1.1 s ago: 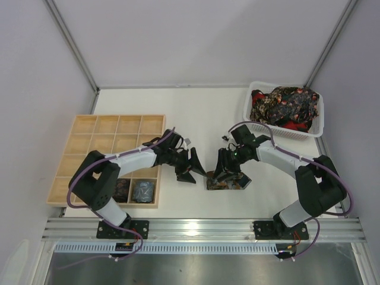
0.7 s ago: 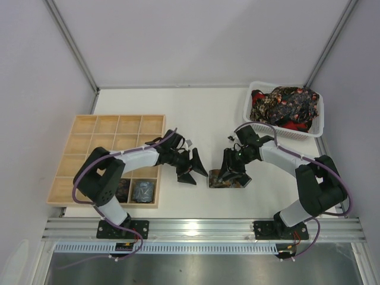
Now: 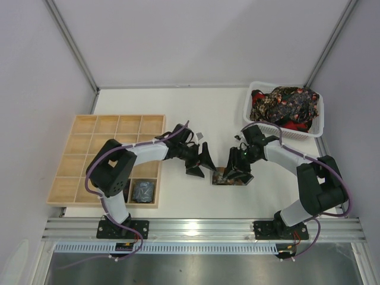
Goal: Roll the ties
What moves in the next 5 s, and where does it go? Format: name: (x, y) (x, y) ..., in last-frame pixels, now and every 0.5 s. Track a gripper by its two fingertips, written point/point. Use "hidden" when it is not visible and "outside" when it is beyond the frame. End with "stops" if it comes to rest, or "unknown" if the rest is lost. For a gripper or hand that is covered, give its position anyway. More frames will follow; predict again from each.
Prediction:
brown patterned tie: (232, 176) (234, 175) (234, 174) (235, 174) (235, 174) (235, 175) (234, 175) (233, 176) (217, 171) (178, 158) (155, 159)
robot's left gripper: (205, 176)/(216, 170) (207, 177)/(218, 172) (207, 176)/(219, 172) (208, 175)/(220, 170) (211, 174)/(222, 169) (219, 177)/(230, 171) (220, 178)/(232, 171) (226, 176)/(229, 175) (208, 172)/(211, 172) (171, 157)/(175, 157) (146, 155)/(150, 155)
robot's right gripper: (224, 176)/(229, 177) (227, 174)/(232, 176) (228, 167)/(235, 169) (230, 170)/(236, 172) (234, 172)/(239, 173) (235, 173)/(239, 174) (235, 173)/(239, 175) (235, 174)/(239, 176) (233, 161)/(239, 163) (230, 162)/(235, 164) (229, 164)/(234, 165)

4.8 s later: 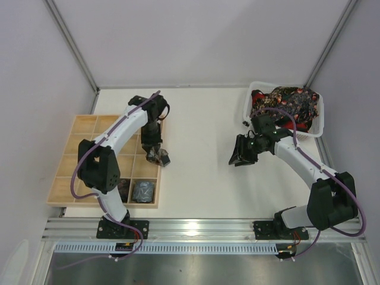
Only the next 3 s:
brown patterned tie: (158, 157) (150, 163) (147, 166) stops
robot's left gripper: (151, 153)/(155, 153) (142, 161)/(146, 161) (140, 168)/(143, 169) (141, 168)/(147, 170) (141, 167)/(154, 170) (140, 166)/(156, 168) (144, 147)/(164, 147)

